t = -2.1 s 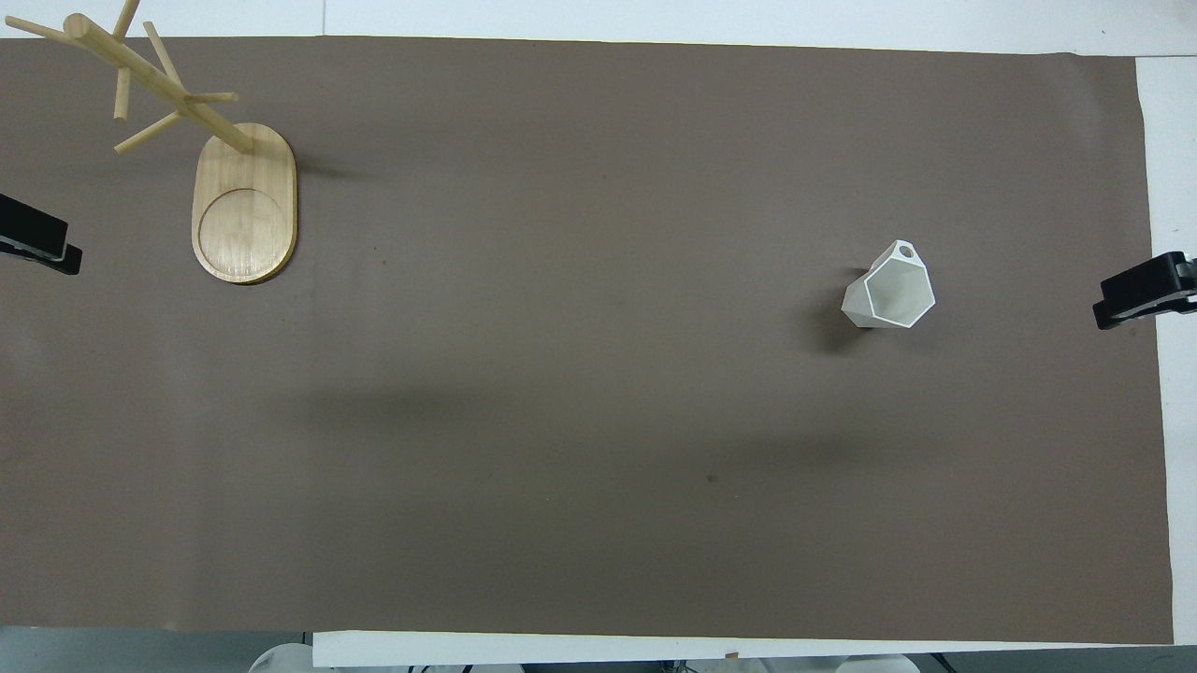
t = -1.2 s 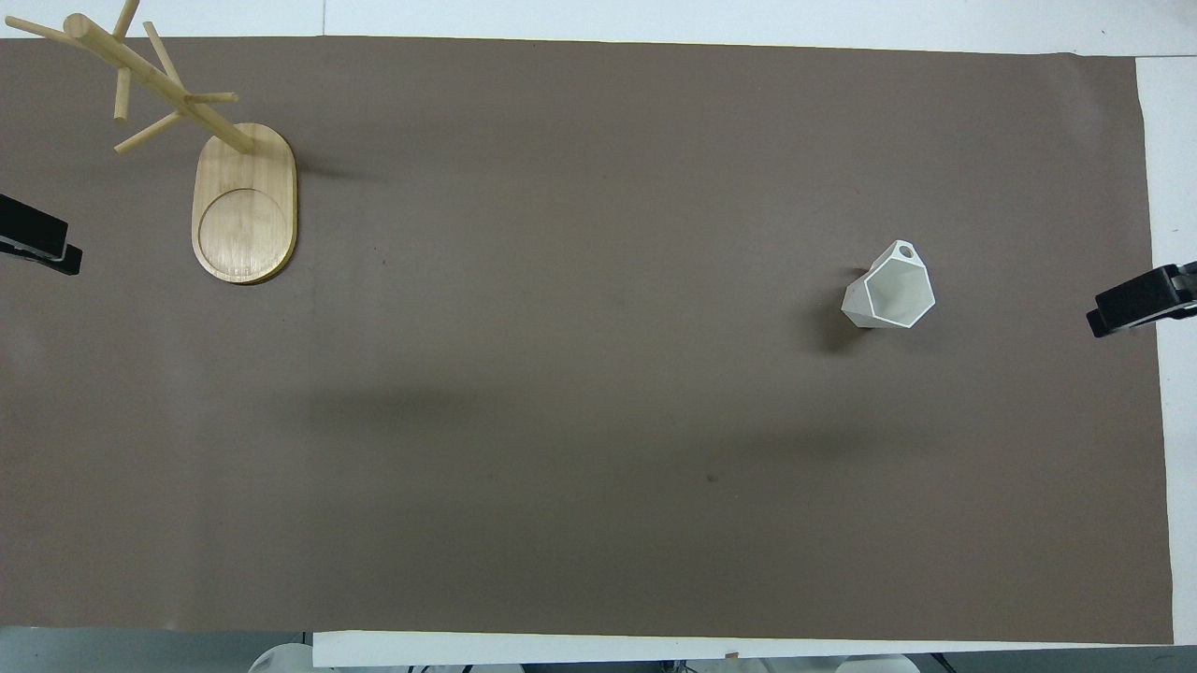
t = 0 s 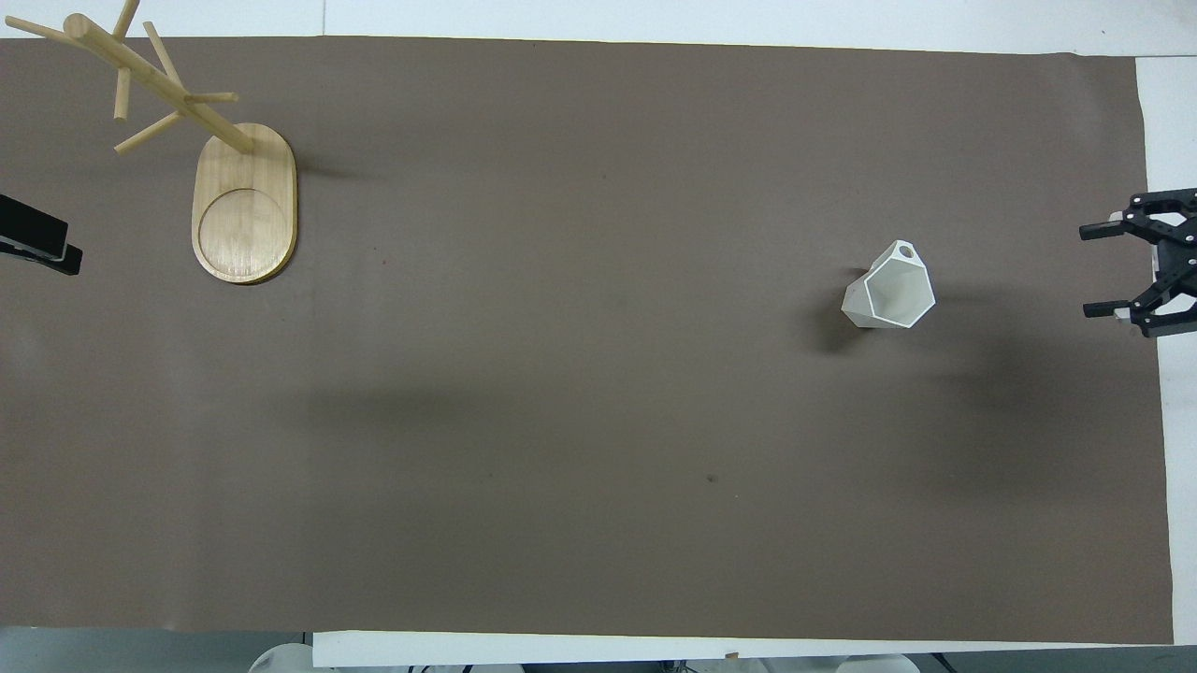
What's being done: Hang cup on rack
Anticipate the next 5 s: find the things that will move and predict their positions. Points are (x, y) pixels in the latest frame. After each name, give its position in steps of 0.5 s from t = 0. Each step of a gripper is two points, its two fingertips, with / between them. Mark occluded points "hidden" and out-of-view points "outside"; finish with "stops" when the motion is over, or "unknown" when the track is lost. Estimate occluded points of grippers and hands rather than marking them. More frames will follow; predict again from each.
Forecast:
white hexagonal cup: (890, 288) (890, 288) (890, 288) (890, 288) (890, 288) (883, 292) (872, 293) (747, 243) (568, 226) (461, 243) (434, 260)
robot's left gripper: (66, 261)/outside (66, 261)/outside (66, 261)/outside (66, 261)/outside (66, 261)/outside (66, 261)/outside (66, 261)/outside (66, 261)/outside (69, 261)/outside (223, 229)/(121, 240) (409, 257)/(320, 275)
robot's right gripper: (1079, 235)/(1083, 307) (984, 274)/(990, 341) (927, 285)/(932, 351) (905, 277)/(907, 343) (888, 273)/(889, 339) (874, 278)/(876, 344) (853, 280)/(855, 333) (744, 227)/(745, 285) (545, 216)/(536, 278) (464, 235)/(445, 295) (448, 248)/(427, 307)

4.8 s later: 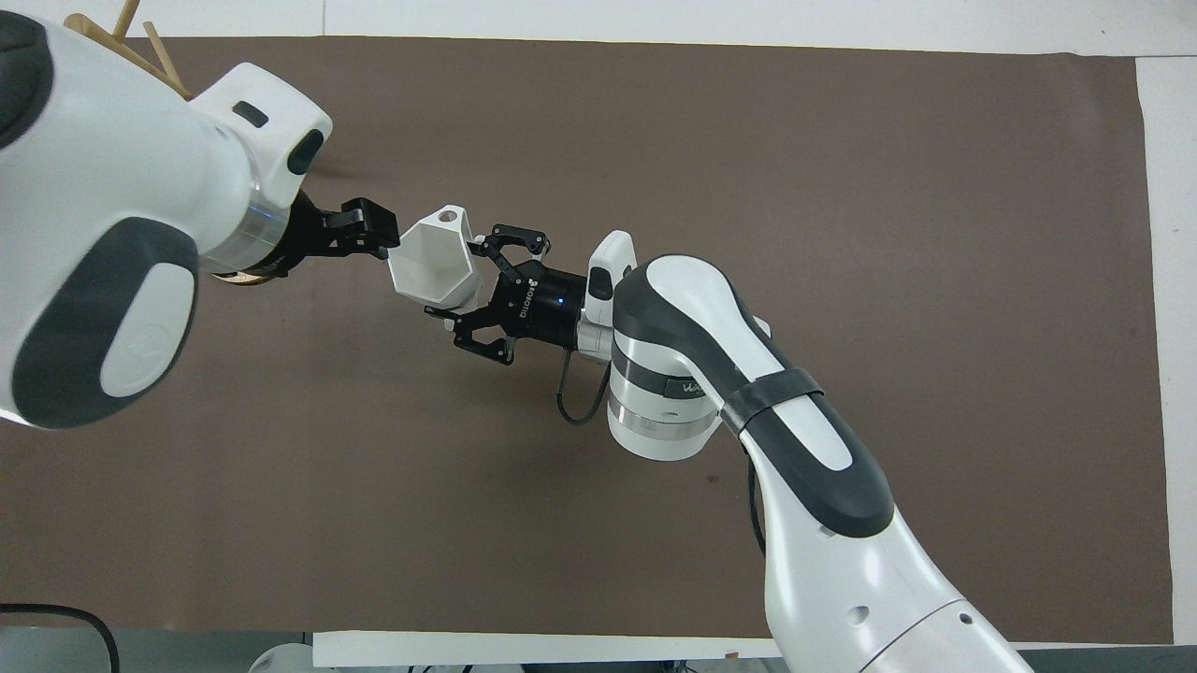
white hexagonal cup: (434, 260) (434, 260) (433, 261) (432, 255) (398, 203) (340, 193) (304, 153) (274, 125) (252, 125) (237, 124) (236, 133)
robot's left gripper: (382, 248)/(290, 266) (421, 264)/(351, 282) (403, 279)/(399, 280) (403, 273)/(399, 274) (368, 226)/(364, 228) (313, 213)/(311, 215) (288, 168)/(287, 170) (258, 148)/(256, 151) (240, 150)/(240, 152) (242, 134)/(231, 166) (227, 131)/(181, 188)
robot's right gripper: (448, 248)/(427, 308) (448, 247)/(427, 307) (445, 249)/(424, 308) (463, 232)/(436, 305) (636, 162)/(626, 239) (850, 184)/(856, 259) (999, 215)/(986, 295) (1167, 274)/(1085, 317) outside/(1111, 338) outside/(1125, 341) outside/(1119, 350)

